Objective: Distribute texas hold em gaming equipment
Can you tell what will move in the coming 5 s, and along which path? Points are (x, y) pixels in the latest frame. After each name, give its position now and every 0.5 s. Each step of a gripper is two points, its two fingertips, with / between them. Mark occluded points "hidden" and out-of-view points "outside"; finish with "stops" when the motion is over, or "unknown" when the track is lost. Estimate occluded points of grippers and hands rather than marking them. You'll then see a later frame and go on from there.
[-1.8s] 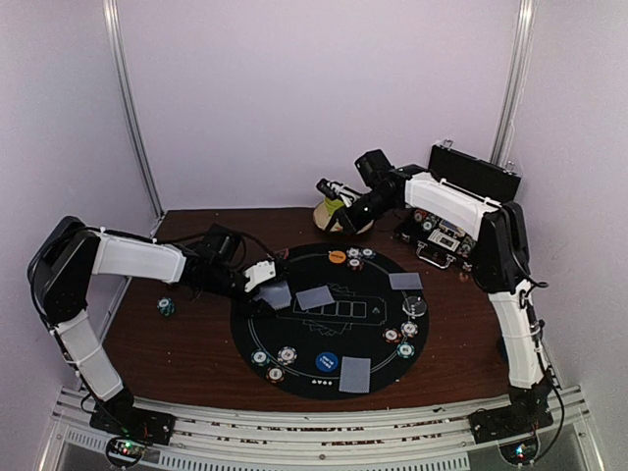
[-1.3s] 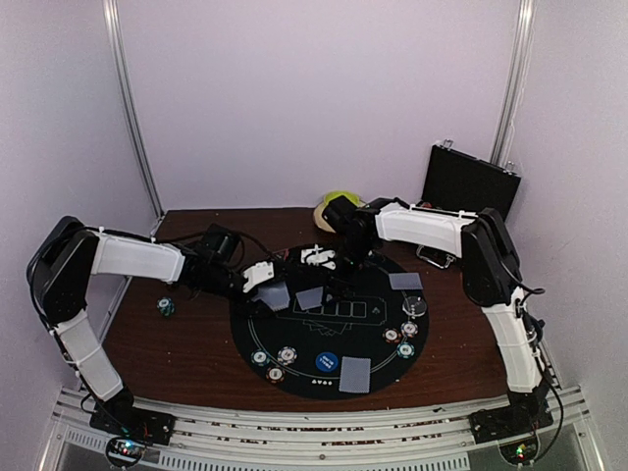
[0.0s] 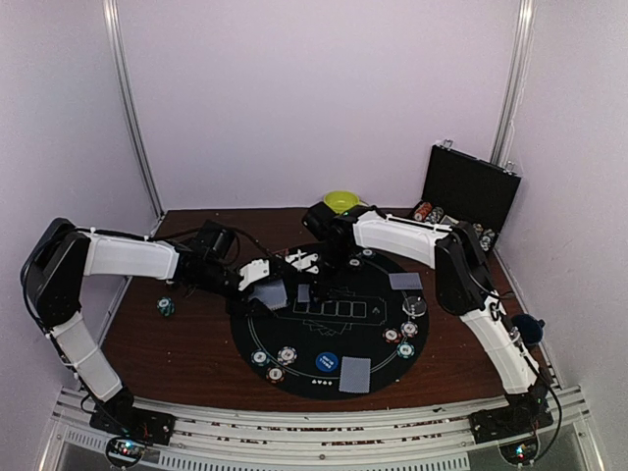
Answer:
blue-backed playing card: (314, 293) (322, 278) (321, 278) (319, 276) (316, 272) (314, 270) (314, 266) (314, 258) stops
right gripper: (313, 304)/(321, 301) (315, 281)/(320, 279) (322, 285)/(328, 284) (325, 286)/(331, 285) (321, 280)/(328, 279) (317, 278)/(324, 277) (312, 277)/(320, 276) (305, 272)/(324, 274) (304, 267)/(327, 270) (304, 262)/(327, 265) (299, 261)/(315, 269)

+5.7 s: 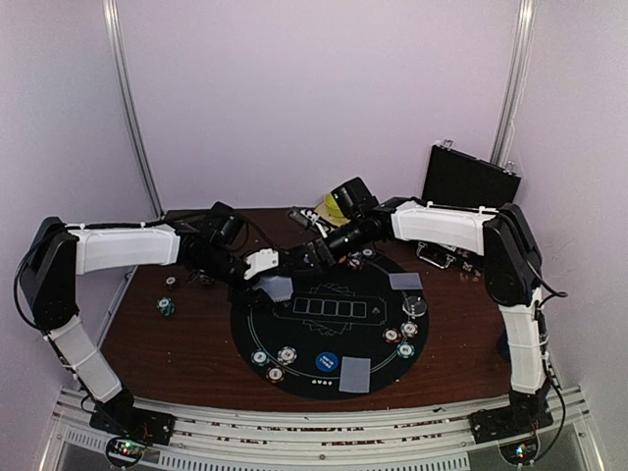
left gripper: (277, 271)/(270, 293) (279, 269)/(273, 292) (281, 267)/(274, 290) (282, 269)/(274, 291) (284, 274)/(274, 295) (286, 279)/(276, 299) stops
right gripper: (291, 260)/(298, 275) (281, 269)/(286, 282) (274, 278)/(276, 288) (273, 278)/(274, 285) (273, 279)/(275, 285) (274, 283)/(276, 290) (274, 290)/(276, 296) (273, 290)/(275, 296) (274, 290)/(276, 296) stops

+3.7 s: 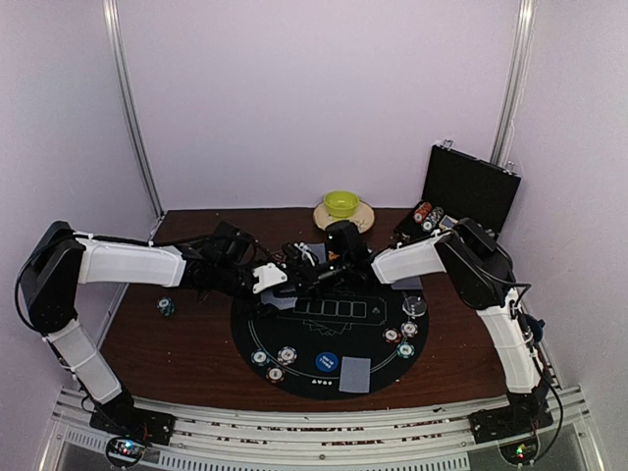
right gripper: (273, 290)/(275, 296) (275, 289)/(276, 295) (277, 288)/(278, 294) (279, 287)/(280, 293) (282, 287)/(284, 294) (287, 285)/(289, 295) (291, 285)/(294, 298) (292, 286)/(296, 300) (297, 286)/(301, 299) (312, 288)/(315, 295) (311, 292)/(314, 298)

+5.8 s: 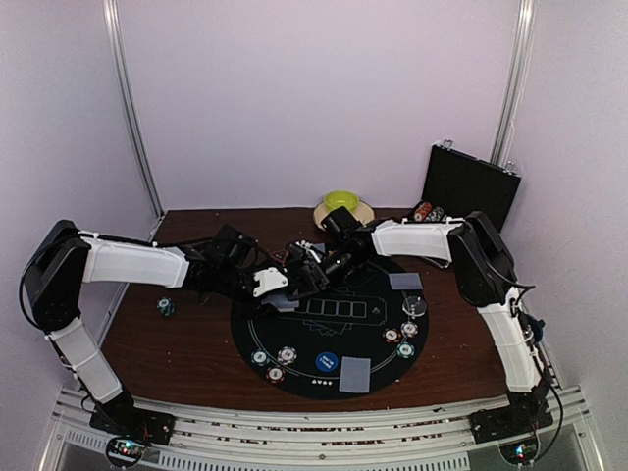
blue-backed playing card: (282, 299) (282, 301) (283, 301) (286, 300) (293, 299) (306, 291) (325, 287) (345, 324) (359, 359) (362, 370) (360, 371)
right gripper: (286, 290)/(289, 300) (287, 294)/(290, 303) (291, 297)/(294, 302) (298, 298)/(300, 302) (307, 295)/(309, 298) (320, 287)/(322, 290) (338, 283)/(340, 286) (357, 314)/(361, 317) (370, 346)/(375, 348) (371, 356)/(378, 358) (367, 355)/(376, 356)

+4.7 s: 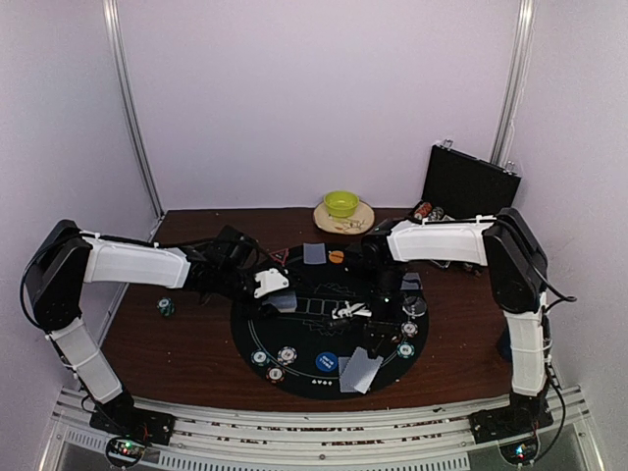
blue-backed playing card: (281, 298) (281, 298) (281, 298) (281, 298) (281, 296) (280, 294) (280, 293) (282, 294) (285, 294) (288, 295) (317, 288)
right gripper: (370, 355)/(378, 357) (364, 355)/(375, 356) (358, 354)/(372, 354) (351, 346)/(366, 347) (335, 304)/(352, 310) (307, 279)/(320, 290) (286, 282)/(292, 294) (284, 288)/(286, 297) (287, 290)/(289, 296) (293, 292)/(295, 296) (324, 285)/(326, 289)

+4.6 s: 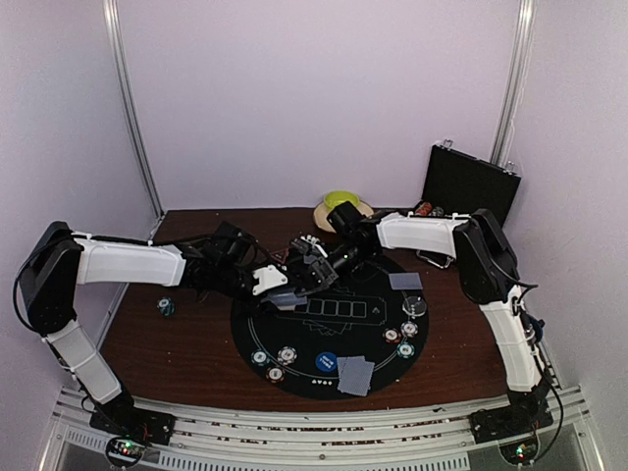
deck of blue-backed cards: (281, 298) (281, 298) (282, 297) (283, 296) (283, 296) (283, 296) (283, 296) (282, 294) (279, 282) (278, 261) (283, 250)
blue-backed playing card: (289, 295) (328, 286) (367, 277) (406, 267) (407, 275) (407, 279) stops
left gripper: (286, 285)/(278, 304) (287, 284)/(278, 304) (288, 283)/(279, 303) (288, 283)/(280, 302) (289, 283)/(280, 302) (289, 283)/(280, 302) (289, 283)/(280, 302) (288, 281)/(279, 300) (287, 269)/(276, 288) (285, 247)/(276, 267) (287, 234)/(280, 256)
right gripper: (294, 292)/(296, 296) (334, 282)/(336, 286) (374, 272)/(376, 276) (414, 262)/(416, 266) (415, 270)/(417, 274) (415, 271)/(418, 276) (417, 264)/(423, 271) (419, 235)/(432, 245) (398, 204)/(411, 216) (356, 193)/(370, 208) (314, 227)/(329, 240)

